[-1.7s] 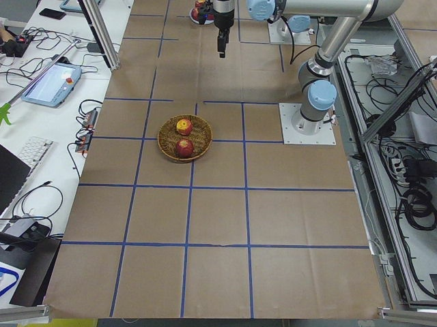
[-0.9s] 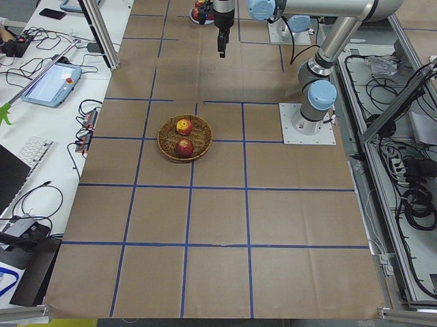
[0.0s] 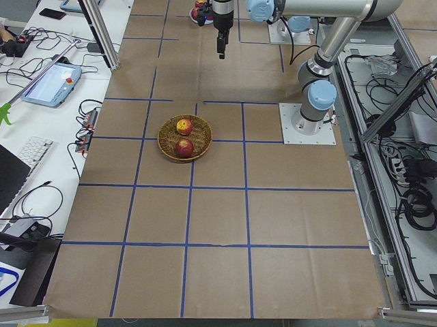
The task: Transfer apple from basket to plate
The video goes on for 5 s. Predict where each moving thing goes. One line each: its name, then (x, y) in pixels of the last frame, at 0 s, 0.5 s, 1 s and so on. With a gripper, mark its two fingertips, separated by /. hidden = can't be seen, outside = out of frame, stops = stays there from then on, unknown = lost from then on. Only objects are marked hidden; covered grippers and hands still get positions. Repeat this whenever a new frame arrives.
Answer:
red-yellow apple: (184, 127) (184, 127) (184, 127) (184, 127) (184, 127) (184, 127) (184, 127) (184, 127) (184, 127) (188, 101) (192, 71)
robot's left gripper: (222, 59)/(226, 45) (217, 63)/(222, 49) (207, 73)/(212, 59) (198, 94)/(204, 80) (193, 109)/(199, 95) (183, 124)/(191, 110) (181, 134)/(188, 120) (182, 136)/(188, 124) (183, 128)/(187, 120) (186, 94)/(189, 87) (194, 71)/(196, 65)

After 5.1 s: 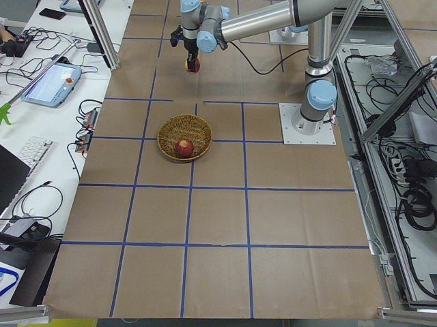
robot's left gripper: (195, 69)/(197, 63) (196, 65)/(198, 59) (196, 68)/(198, 63) (195, 70)/(198, 64) (193, 62)/(197, 52) (200, 48)/(204, 37) (209, 44)/(212, 32) (211, 38)/(213, 26) stops
robot's right gripper: outside outside outside outside outside outside outside (196, 28)/(198, 18) (191, 56)/(194, 46) (192, 69)/(195, 59) (194, 70)/(196, 62)

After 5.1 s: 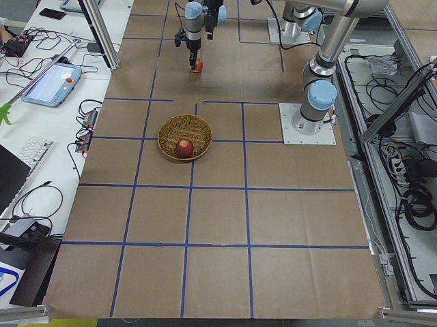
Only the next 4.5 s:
red-yellow apple: (196, 65) (195, 44) (195, 23) (196, 13) (199, 8) (201, 3) stops
robot's right gripper: (194, 70)/(196, 63) (191, 55)/(193, 50) (192, 18)/(193, 12) outside (200, 1)/outside (201, 5)/(201, 0) (201, 6)/(201, 1) (200, 5)/outside outside outside

